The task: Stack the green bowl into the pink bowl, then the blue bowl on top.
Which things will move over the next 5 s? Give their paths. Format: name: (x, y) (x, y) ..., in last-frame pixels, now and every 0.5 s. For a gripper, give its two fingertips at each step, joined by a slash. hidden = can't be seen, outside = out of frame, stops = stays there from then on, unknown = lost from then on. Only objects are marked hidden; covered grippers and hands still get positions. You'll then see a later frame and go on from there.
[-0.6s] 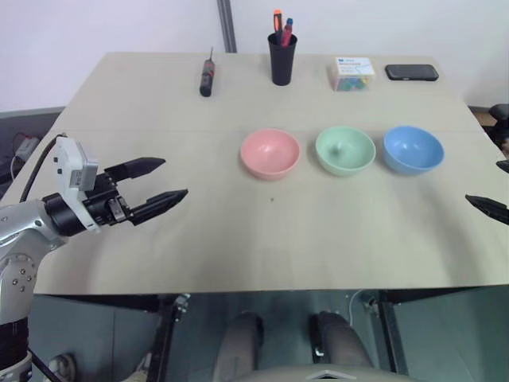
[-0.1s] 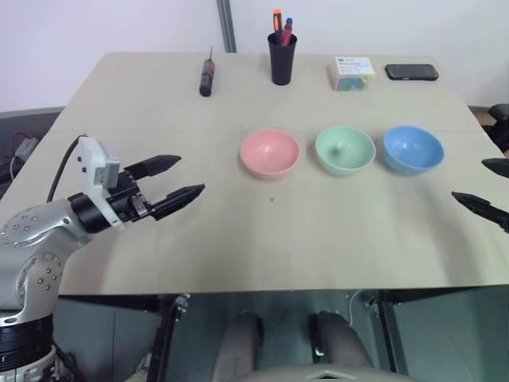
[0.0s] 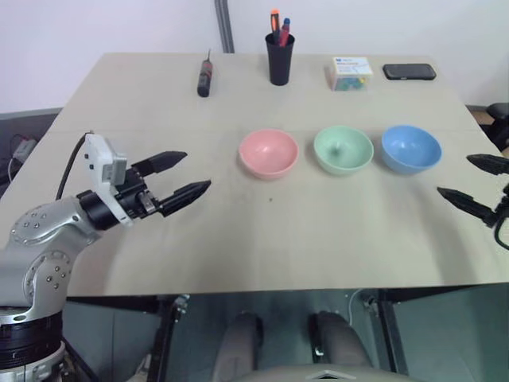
pink bowl: (269, 154) (266, 154) (263, 154) (268, 154) (271, 153) (268, 153) (273, 159) (278, 171) (278, 173) (277, 172) (295, 175)
left gripper: (188, 154)/(212, 181) (192, 162)/(216, 191) (197, 170)/(220, 201) (185, 175)/(207, 207) (219, 154)/(237, 188) (257, 158)/(264, 186) (276, 173)/(284, 196) (286, 184)/(293, 213) (275, 167)/(274, 197) (267, 179)/(267, 201) (278, 190)/(273, 199)
right gripper: (466, 157)/(437, 188) (387, 155)/(368, 190) (308, 153)/(299, 193) (283, 155)/(278, 195) (343, 170)/(326, 210) (389, 178)/(359, 215) (405, 182)/(372, 216) (412, 184)/(377, 218) (405, 182)/(371, 217) (396, 182)/(365, 217) (398, 184)/(366, 218)

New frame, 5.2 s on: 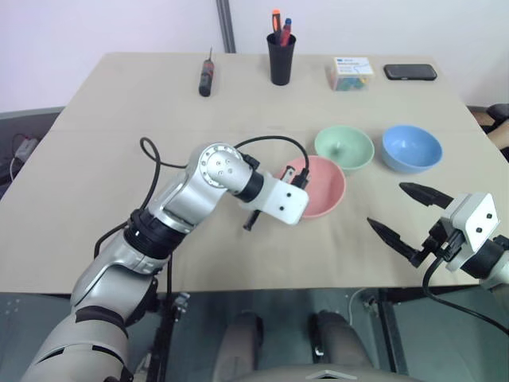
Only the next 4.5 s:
pink bowl: (311, 186) (310, 196) (305, 198) (306, 199) (309, 199) (306, 199) (302, 200) (298, 200) (302, 200) (303, 200)
green bowl: (344, 150) (344, 150) (339, 149) (343, 149) (352, 136) (339, 146) (312, 177) (296, 196) (301, 195) (303, 195)
blue bowl: (412, 149) (411, 148) (406, 146) (408, 147) (412, 148) (412, 148) (411, 147) (402, 144) (378, 134) (339, 146)
left gripper: (292, 202)/(287, 211) (304, 196)/(293, 231) (255, 177)/(266, 210) (212, 180)/(230, 216) (206, 189)/(219, 230) (214, 188)/(225, 230) (221, 185)/(231, 228) (224, 176)/(235, 218) (219, 176)/(232, 216) (215, 176)/(230, 214)
right gripper: (399, 184)/(367, 217) (397, 184)/(366, 219) (376, 157)/(357, 193) (352, 157)/(346, 179) (345, 160)/(340, 170) (364, 152)/(352, 165) (390, 147)/(374, 165) (397, 144)/(380, 163) (367, 149)/(355, 163) (331, 169)/(318, 181)

